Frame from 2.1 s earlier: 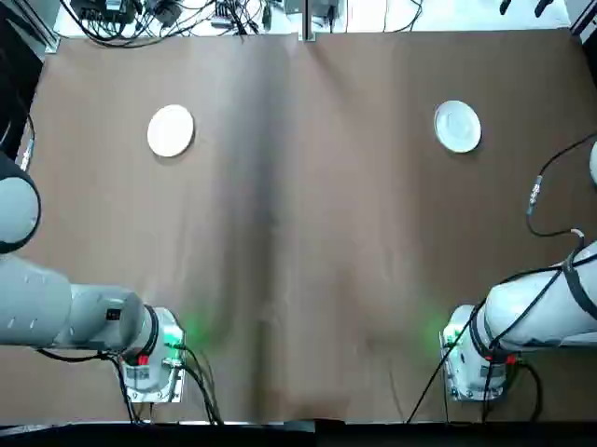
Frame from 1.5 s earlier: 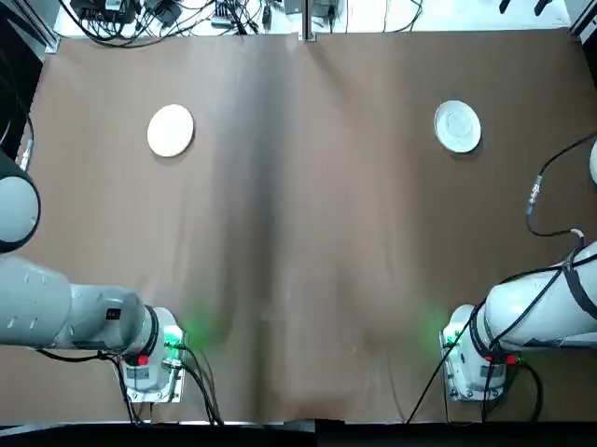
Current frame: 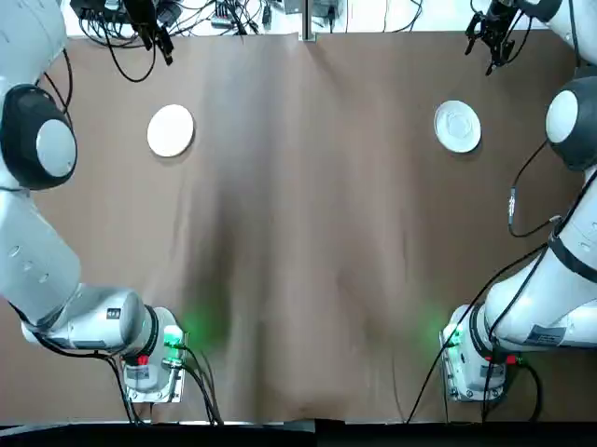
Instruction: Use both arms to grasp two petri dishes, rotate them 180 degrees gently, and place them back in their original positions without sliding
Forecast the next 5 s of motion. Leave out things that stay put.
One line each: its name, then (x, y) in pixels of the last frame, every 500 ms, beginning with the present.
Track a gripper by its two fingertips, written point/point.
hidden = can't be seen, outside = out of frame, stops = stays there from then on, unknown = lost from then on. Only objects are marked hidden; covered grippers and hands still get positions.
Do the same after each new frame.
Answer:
clear petri dish: (170, 127) (170, 127) (170, 127) (170, 127) (170, 127) (170, 127) (170, 127) (170, 127) (170, 127) (167, 118) (166, 106)
clear petri dish: (459, 124) (459, 124) (459, 124) (459, 124) (459, 124) (459, 124) (459, 124) (458, 125) (460, 118) (468, 100) (475, 90)
left gripper: (170, 64)/(149, 49) (167, 81)/(154, 71) (166, 99)/(159, 93) (172, 115)/(163, 110) (170, 118)/(158, 114) (173, 119)/(157, 115) (174, 121)/(157, 118) (174, 122)/(158, 119) (174, 122)/(159, 119) (171, 111)/(155, 109) (166, 100)/(155, 97)
right gripper: (466, 54)/(487, 75) (466, 72)/(480, 93) (465, 90)/(473, 109) (460, 101)/(464, 114) (457, 109)/(464, 115) (456, 113)/(470, 113) (454, 114)/(472, 114) (452, 113)/(471, 114) (453, 107)/(472, 107) (459, 90)/(479, 88) (464, 80)/(484, 77)

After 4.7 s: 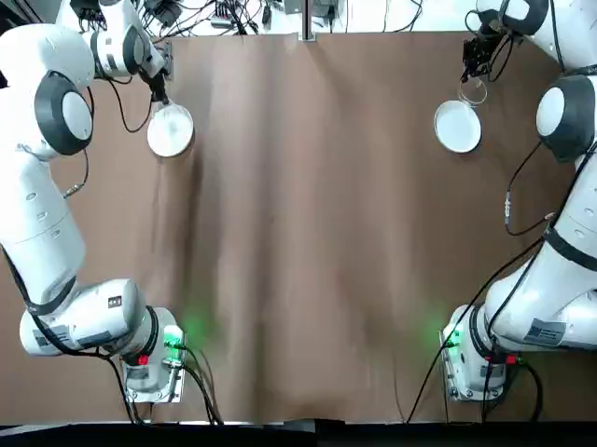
clear petri dish: (164, 112) (168, 101) (179, 93) (183, 88) (180, 94) (174, 112) (170, 124) stops
clear petri dish: (473, 91) (478, 89) (484, 79) (485, 76) (480, 77) (477, 76) (472, 75) (464, 89) (460, 112) (458, 121) (458, 123)
left gripper: (168, 103)/(153, 102) (165, 96)/(158, 94) (170, 96)/(172, 84) (172, 96)/(178, 81) (172, 104)/(177, 87) (169, 125)/(175, 105) (166, 138)/(173, 117) (163, 140)/(170, 120) (163, 146)/(170, 120) (156, 137)/(173, 106) (148, 121)/(177, 97)
right gripper: (463, 81)/(482, 78) (466, 79)/(486, 75) (470, 71)/(491, 66) (470, 72)/(490, 63) (467, 78)/(483, 65) (467, 83)/(477, 66) (470, 86)/(474, 66) (466, 100)/(469, 80) (462, 119)/(466, 102) (463, 128)/(465, 110) (470, 127)/(465, 109)

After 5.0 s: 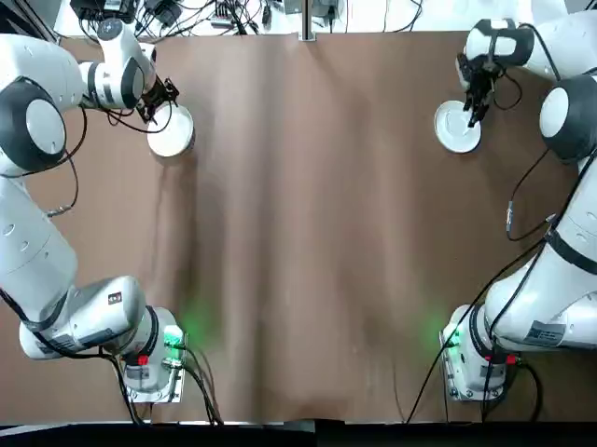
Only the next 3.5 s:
left gripper: (148, 121)/(177, 97) (148, 91)/(177, 83) (133, 39)/(166, 34) (129, 33)/(160, 26) outside outside outside outside
right gripper: (470, 127)/(465, 109) (485, 78)/(481, 57) (482, 42)/(489, 25) (490, 13)/(517, 8) outside outside (511, 0)/(544, 4) (509, 2)/(545, 7)

